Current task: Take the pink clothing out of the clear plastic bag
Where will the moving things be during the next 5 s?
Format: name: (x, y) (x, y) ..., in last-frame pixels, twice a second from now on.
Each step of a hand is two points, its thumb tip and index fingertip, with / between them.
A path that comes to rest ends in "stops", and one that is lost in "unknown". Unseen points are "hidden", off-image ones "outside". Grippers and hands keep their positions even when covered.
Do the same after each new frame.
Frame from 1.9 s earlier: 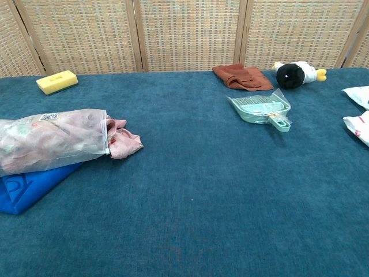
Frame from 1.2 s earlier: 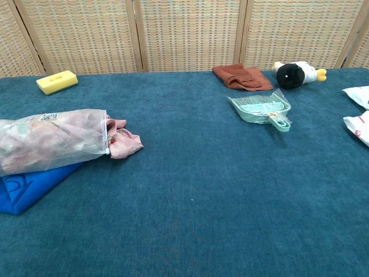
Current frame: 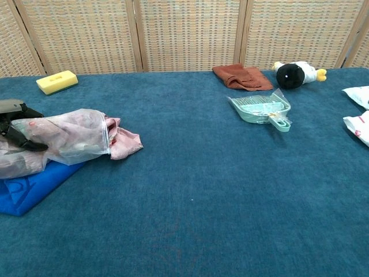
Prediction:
clear plastic bag: (47, 143) (58, 96) (129, 72) (218, 73) (259, 65) (275, 59) (275, 61) (274, 62) (256, 71) (219, 106) (222, 145)
pink floral clothing: (60, 143) (71, 96) (144, 73) (235, 74) (276, 66) (291, 60) (292, 62) (291, 64) (276, 77) (242, 112) (245, 149)
left robot hand: (48, 148)/(48, 121) (64, 104)/(62, 70) (126, 82)/(124, 45) (206, 83)/(203, 45) (244, 74)/(239, 35) (259, 69)/(253, 29) (260, 73)/(254, 33) (259, 75)/(253, 36) (241, 84)/(236, 47) (190, 111)/(202, 64) (142, 127)/(168, 80)
right robot hand: outside outside outside outside outside (349, 53)/(344, 37) (336, 59)/(332, 41) (332, 56)/(325, 38) (317, 64)/(308, 44) (282, 100)/(274, 77) (281, 133)/(270, 110)

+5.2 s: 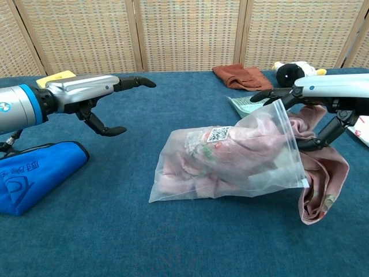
clear plastic bag: (232, 158) (231, 158) (231, 158) (233, 160) (234, 163) (231, 162) (212, 148) (141, 112) (79, 95) (58, 105) (55, 113)
pink floral clothing: (256, 162) (255, 162) (255, 162) (258, 163) (259, 165) (258, 163) (246, 147) (257, 126) (274, 119) (276, 138) (274, 151)
left robot hand: (126, 129)/(156, 86) (157, 136)/(184, 107) (171, 147)/(188, 129) (169, 155)/(184, 136) (168, 155)/(178, 141) (166, 152)/(173, 139) (150, 137)/(155, 125) (81, 93)/(85, 82) (20, 70)/(22, 60) outside outside
right robot hand: (288, 144)/(276, 120) (287, 146)/(276, 121) (288, 147)/(277, 122) (291, 145)/(279, 120) (294, 146)/(281, 121) (293, 144)/(281, 119) (295, 131)/(284, 111) (308, 101)/(298, 84) (324, 78)/(315, 63) outside outside

